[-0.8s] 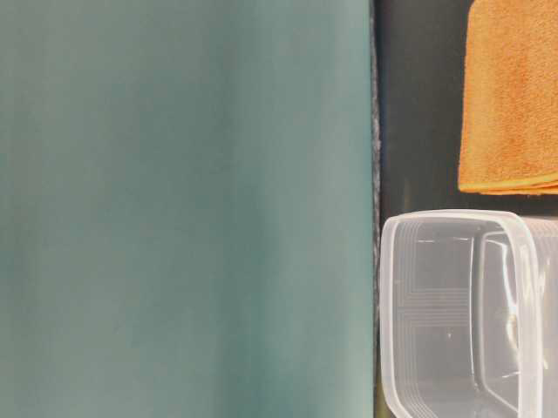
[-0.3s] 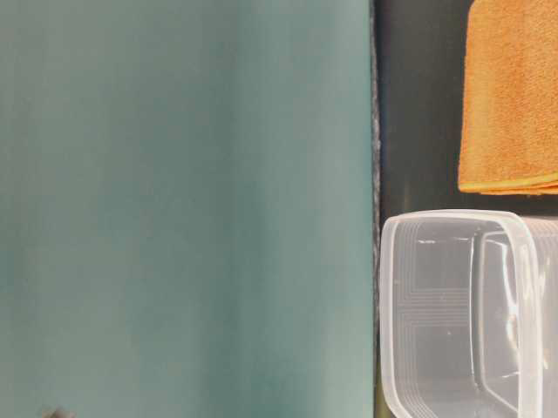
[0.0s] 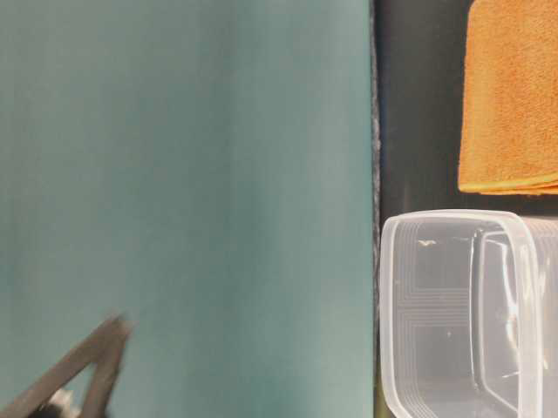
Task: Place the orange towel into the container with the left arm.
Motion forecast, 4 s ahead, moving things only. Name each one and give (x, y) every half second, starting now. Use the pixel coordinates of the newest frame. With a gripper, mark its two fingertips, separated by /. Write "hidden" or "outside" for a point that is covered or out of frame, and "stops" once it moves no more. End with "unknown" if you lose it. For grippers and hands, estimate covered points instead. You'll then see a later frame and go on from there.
orange towel: (513, 96) (513, 96) (513, 96) (513, 96) (519, 103) (225, 138) (278, 201) (341, 264) (394, 318)
black robot gripper: (127, 324)/(119, 318) (224, 168)/(217, 159) (445, 67)/(439, 60) (555, 71)/(555, 59) (556, 83)/(556, 71) (193, 147)/(188, 139) (232, 209)/(225, 200) (284, 272)/(275, 260) (327, 324)/(317, 311)

